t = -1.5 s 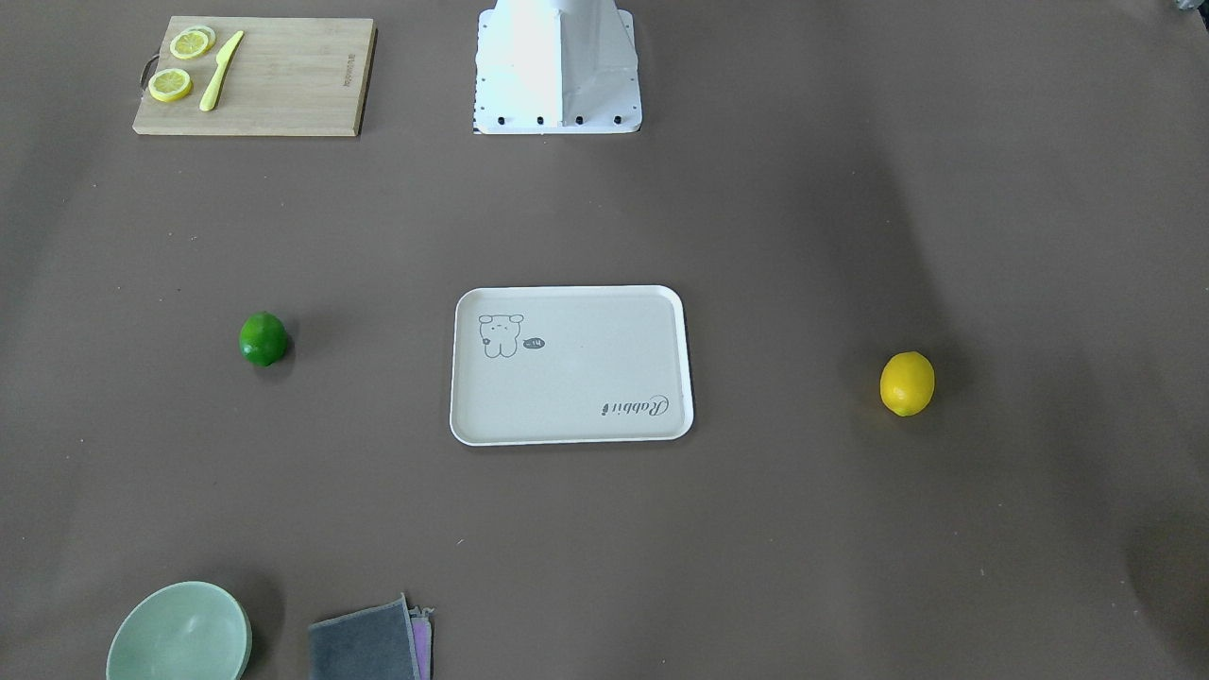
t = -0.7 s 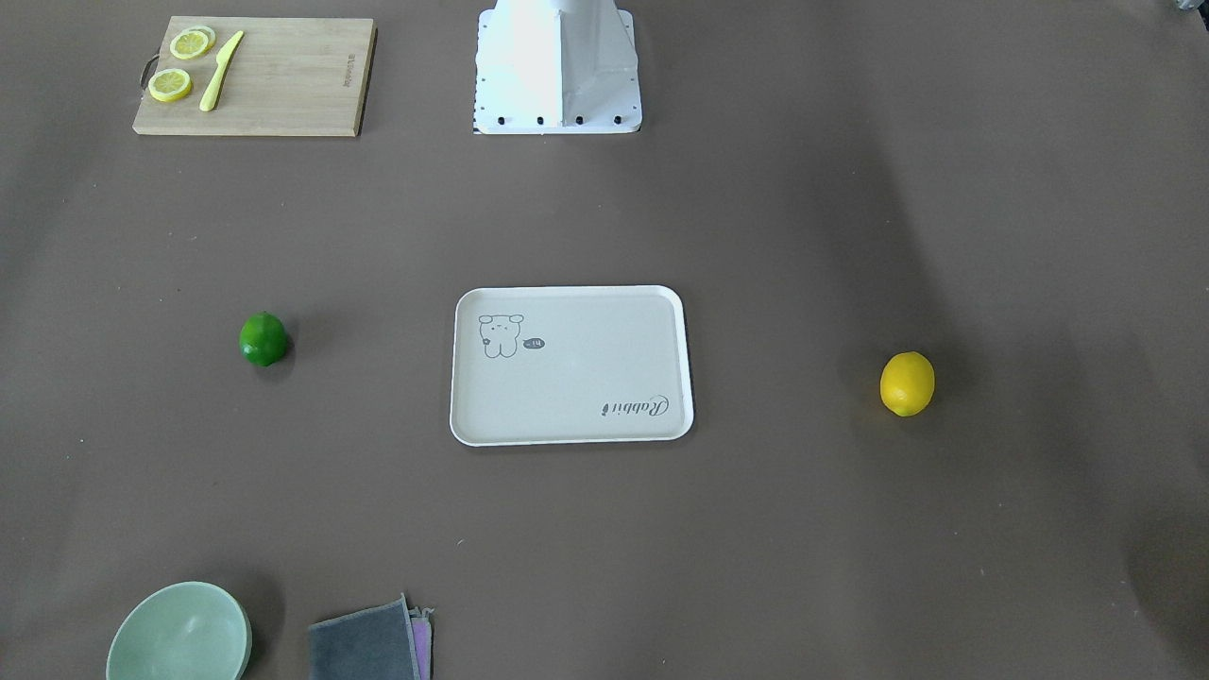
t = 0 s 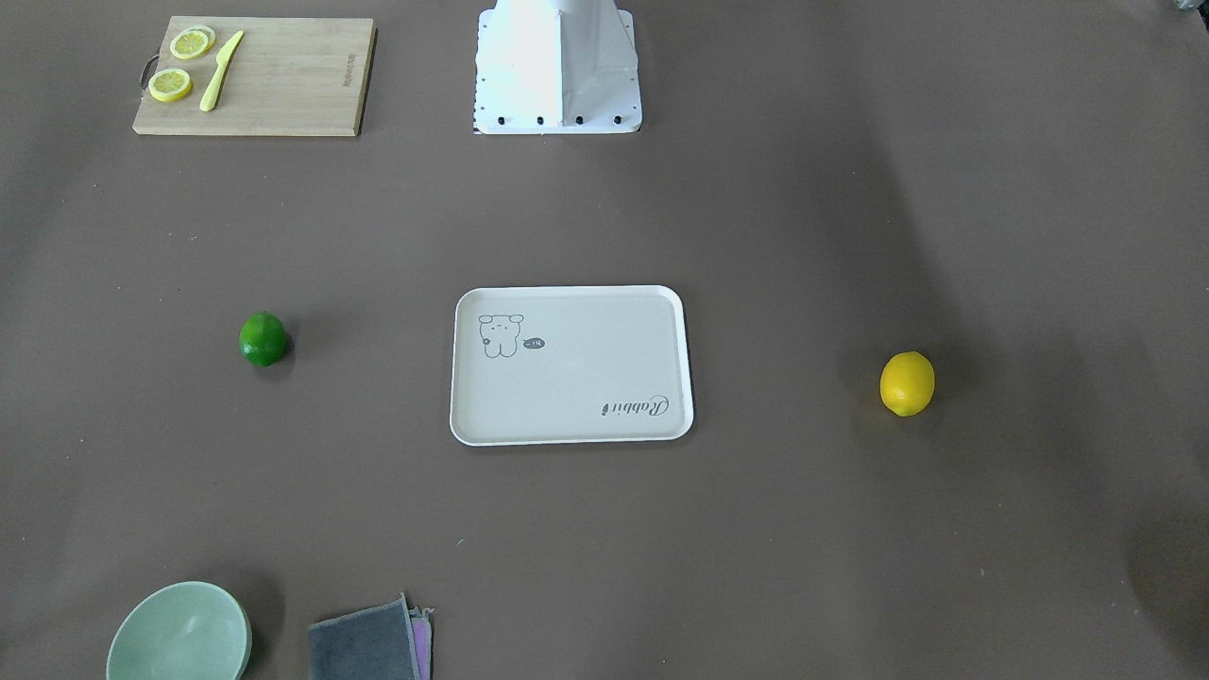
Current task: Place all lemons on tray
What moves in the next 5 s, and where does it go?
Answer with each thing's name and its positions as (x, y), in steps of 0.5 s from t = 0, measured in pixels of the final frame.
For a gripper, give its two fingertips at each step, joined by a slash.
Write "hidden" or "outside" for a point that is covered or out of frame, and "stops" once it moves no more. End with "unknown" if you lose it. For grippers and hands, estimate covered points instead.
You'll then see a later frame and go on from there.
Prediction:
yellow lemon: (907, 383) (907, 383) (907, 383) (907, 383) (907, 383) (907, 384) (906, 385) (899, 384) (876, 381) (780, 367) (684, 353)
robot's left gripper: outside outside outside/(1204, 262) (1141, 355)/(1074, 329) (1011, 385)/(951, 358) (961, 396)/(902, 372) (942, 392)/(885, 369) (940, 394)/(885, 373) (905, 387)/(864, 372) (847, 384)/(804, 374) (715, 357)/(672, 350)
robot's right gripper: outside outside outside (11, 297)/outside (131, 312)/(50, 344) (149, 311)/(69, 344) (151, 313)/(72, 345) (156, 315)/(78, 347) (161, 317)/(83, 348) (165, 318)/(86, 347) (180, 318)/(101, 346)

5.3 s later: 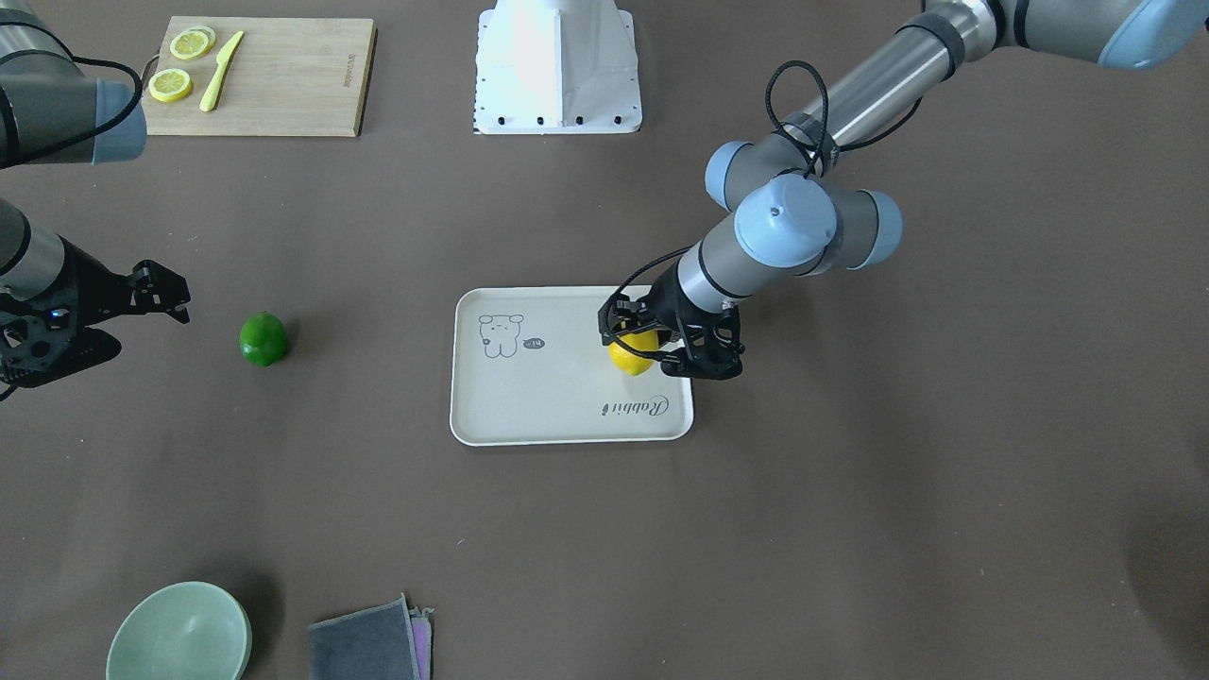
green lime: (265, 338) (265, 338) (265, 338) (265, 338) (265, 338) (265, 338) (266, 338) (268, 338) (333, 342) (398, 345) (432, 352)
robot's left gripper: (653, 342)/(609, 337) (640, 334)/(581, 332) (743, 376)/(684, 382) (902, 409)/(844, 413) (1055, 431)/(986, 419) (1081, 434)/(1010, 420) stops
robot's right gripper: (184, 318)/(106, 346) (187, 317)/(109, 345) (189, 317)/(112, 345) (194, 316)/(115, 341) (227, 307)/(150, 327) (282, 302)/(209, 317) (296, 315)/(227, 329) (298, 329)/(245, 339) (312, 334)/(272, 341) (414, 336)/(373, 340) (498, 347)/(456, 349)

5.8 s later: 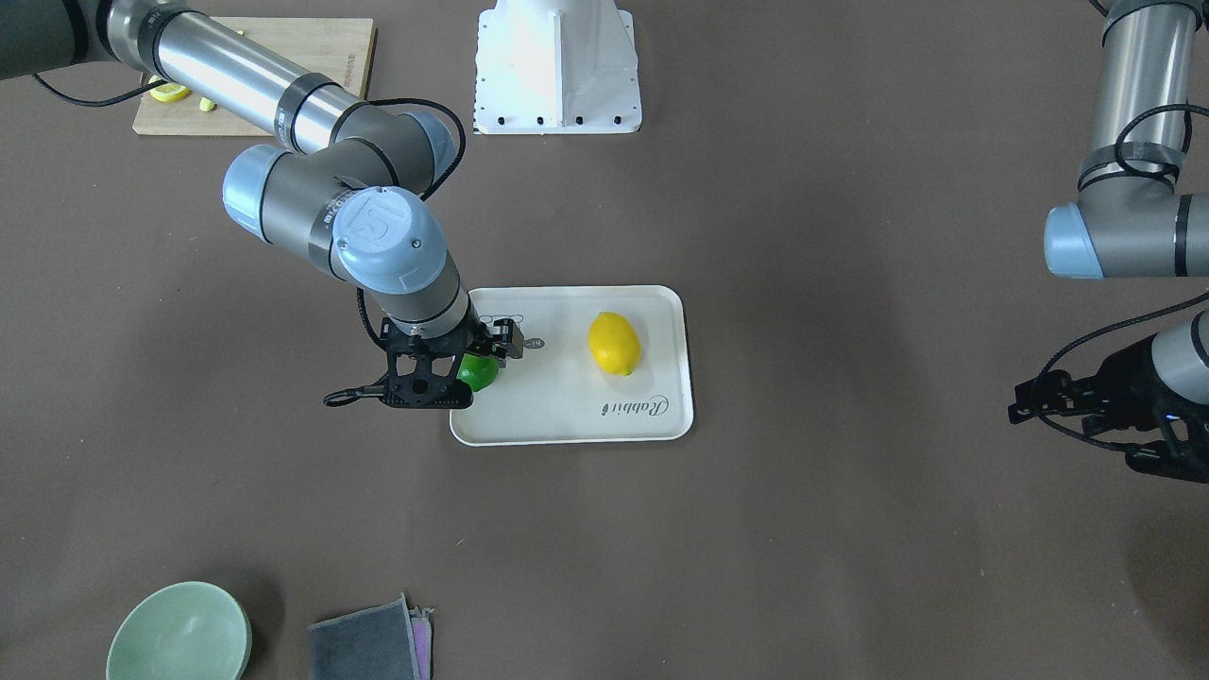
robot's left gripper: (1083, 429)/(1013, 416) (1104, 432)/(1033, 419) (1196, 427)/(1123, 412) outside outside outside outside outside outside outside outside
robot's right gripper: (502, 366)/(431, 365) (400, 382)/(326, 382) (179, 337)/(99, 346) outside outside outside outside outside outside outside outside

